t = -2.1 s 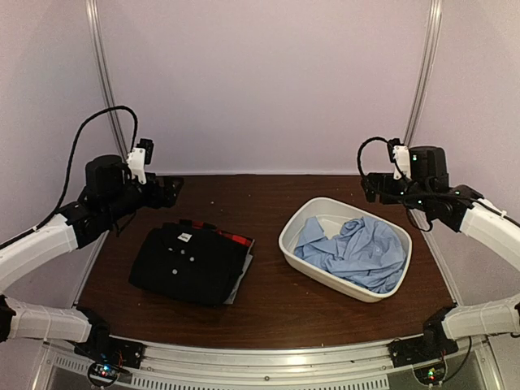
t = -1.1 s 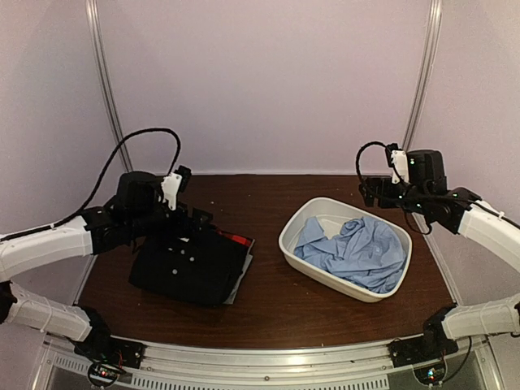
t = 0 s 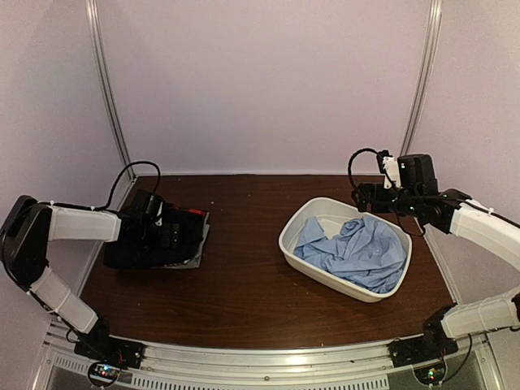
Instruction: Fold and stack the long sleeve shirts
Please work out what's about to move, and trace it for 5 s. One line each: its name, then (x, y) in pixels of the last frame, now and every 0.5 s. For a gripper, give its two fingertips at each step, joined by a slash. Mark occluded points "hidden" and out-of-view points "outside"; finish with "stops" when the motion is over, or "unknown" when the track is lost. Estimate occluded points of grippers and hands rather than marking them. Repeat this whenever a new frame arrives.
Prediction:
stack of folded shirts with black top: (157, 236) (149, 234) (149, 234) (147, 233) (132, 229) stops
white plastic basket: (346, 249) (346, 249) (346, 249) (346, 249) (346, 249) (346, 249) (350, 241) (362, 221) (390, 206) (391, 205) (395, 202)
light blue long sleeve shirt: (355, 252) (355, 252) (355, 252) (355, 252) (355, 252) (355, 252) (356, 244) (364, 226) (391, 210) (391, 208) (396, 204)
robot's left gripper: (152, 237)/(178, 237) (152, 211)/(181, 212) (170, 233)/(198, 242) (149, 235)/(177, 243) (133, 232)/(161, 237) (144, 214)/(173, 216) (156, 209)/(184, 211) (159, 213)/(187, 216) (163, 217)/(191, 221) (165, 220)/(192, 225) (167, 223)/(195, 229)
robot's right gripper: (352, 194)/(380, 194) (348, 197)/(376, 197) (346, 200)/(372, 201) (345, 203)/(373, 204) (345, 208)/(374, 208) (351, 212)/(381, 209) (362, 221)/(386, 216) (395, 214)/(406, 214) (423, 197)/(433, 197) (394, 192)/(420, 192) (382, 226)/(402, 224)

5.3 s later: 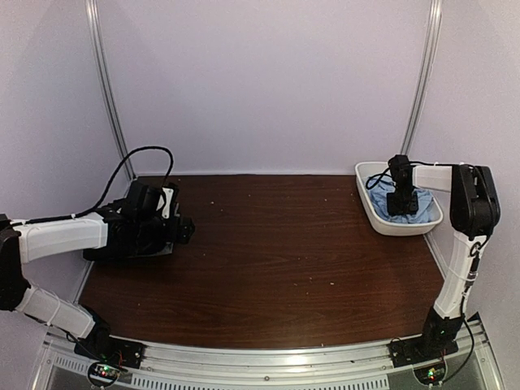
light blue long sleeve shirt: (399, 202) (400, 195) (359, 105) (267, 152) (263, 207) (259, 242) (256, 221) (251, 221) (271, 203) (294, 208) (296, 223)
robot's left gripper: (166, 223)/(194, 229) (166, 224)/(194, 229) (163, 215)/(192, 219) (152, 202)/(181, 203) (152, 220)/(180, 222) (176, 179)/(177, 179) (212, 70)/(212, 70) (218, 76)/(219, 76) (203, 78)/(203, 78) (222, 117)/(222, 117) (229, 134)/(229, 134)
robot's right gripper: (395, 213)/(407, 212) (404, 177)/(406, 177) (375, 70)/(377, 70) (316, 151)/(327, 153) (318, 193)/(344, 194) (311, 221)/(338, 217) (300, 212)/(325, 203) (272, 222)/(301, 206) (340, 176)/(348, 173) (378, 151)/(384, 150) (377, 167)/(379, 167)

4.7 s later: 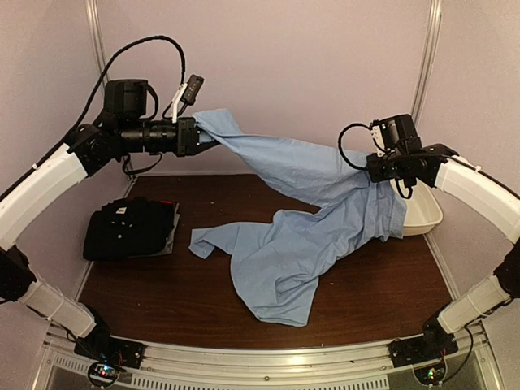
light blue long sleeve shirt: (301, 216) (294, 227) (288, 237) (306, 261) (302, 274) (301, 276) (299, 276) (296, 279) (297, 277) (302, 271) (309, 268)
robot's left gripper: (226, 136)/(227, 136) (236, 141)/(236, 141) (255, 173)/(255, 173) (276, 230)/(276, 231) (264, 300)/(266, 307) (226, 309)/(234, 343) (206, 255)/(226, 276) (200, 244)/(224, 256) (199, 226)/(223, 235) (215, 220)/(237, 232) (230, 221)/(248, 237)
robot's right gripper: (376, 165)/(381, 164) (376, 176)/(378, 175) (375, 212)/(399, 216) (390, 200)/(411, 208) (351, 242)/(374, 242) (314, 279)/(338, 271) (325, 294)/(345, 284) (337, 296)/(341, 293) (352, 269)/(352, 269) (386, 231)/(386, 231) (402, 216)/(402, 216)

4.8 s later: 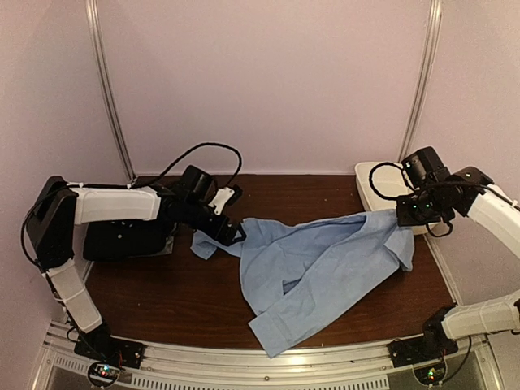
light blue long sleeve shirt: (309, 268) (309, 268) (309, 267) (309, 265) (305, 233) (300, 192) (294, 152) (293, 146) (281, 186) (290, 166) (291, 133)
robot's left gripper: (225, 225)/(245, 238) (247, 207)/(260, 229) (265, 205)/(270, 229) (272, 224)/(272, 236) (264, 223)/(264, 223) (242, 159)/(242, 159) (198, 71)/(198, 71) (146, 57)/(146, 57) (140, 46)/(140, 46) (179, 58)/(179, 58) (148, 46)/(148, 46)
robot's right gripper: (405, 215)/(405, 215) (399, 217)/(399, 217) (403, 209)/(403, 209) (404, 210)/(404, 210) (402, 209)/(402, 209) (384, 195)/(384, 195) (390, 94)/(390, 94) (434, 69)/(434, 69) (446, 67)/(446, 67) (386, 65)/(386, 65) (412, 51)/(412, 51)

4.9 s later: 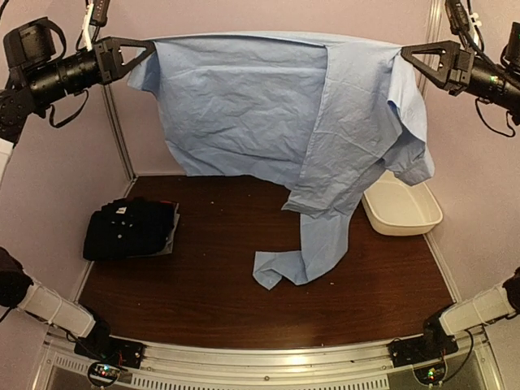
light blue long sleeve shirt: (290, 130) (294, 158) (282, 199) (274, 232) (274, 242) stops
robot's left gripper: (154, 47)/(154, 47) (111, 51)/(111, 51) (178, 74)/(178, 74) (211, 159)/(212, 159) (193, 156)/(214, 158) (185, 155)/(211, 155) (205, 202)/(227, 203) (212, 214)/(234, 216) (208, 228)/(231, 230) (207, 214)/(230, 215) (205, 217)/(228, 218)
robot's right gripper: (403, 52)/(403, 52) (457, 56)/(457, 56) (398, 76)/(398, 76) (338, 171)/(338, 171) (333, 167)/(345, 167) (336, 171)/(353, 169) (311, 217)/(325, 214) (312, 201)/(326, 201) (333, 177)/(348, 178) (318, 230)/(335, 226) (305, 286)/(322, 282)

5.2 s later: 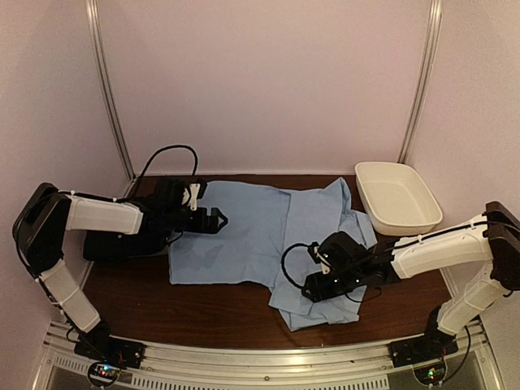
robot's left gripper: (204, 220)/(227, 222) (202, 222)/(226, 223) (201, 221)/(225, 222) (199, 218)/(223, 219) (200, 220)/(224, 222) (203, 246)/(227, 251) (199, 249)/(223, 253) (196, 251)/(220, 255) (194, 266)/(217, 273) (188, 276)/(210, 284) (190, 267)/(213, 275)
robot's right gripper: (302, 293)/(318, 289) (300, 290)/(304, 289) (305, 245)/(305, 245) (332, 163)/(334, 163) (332, 188)/(354, 189) (298, 289)/(323, 274) (297, 335)/(317, 315) (307, 321)/(308, 321) (326, 313)/(326, 313) (341, 304)/(341, 304) (353, 264)/(353, 264)

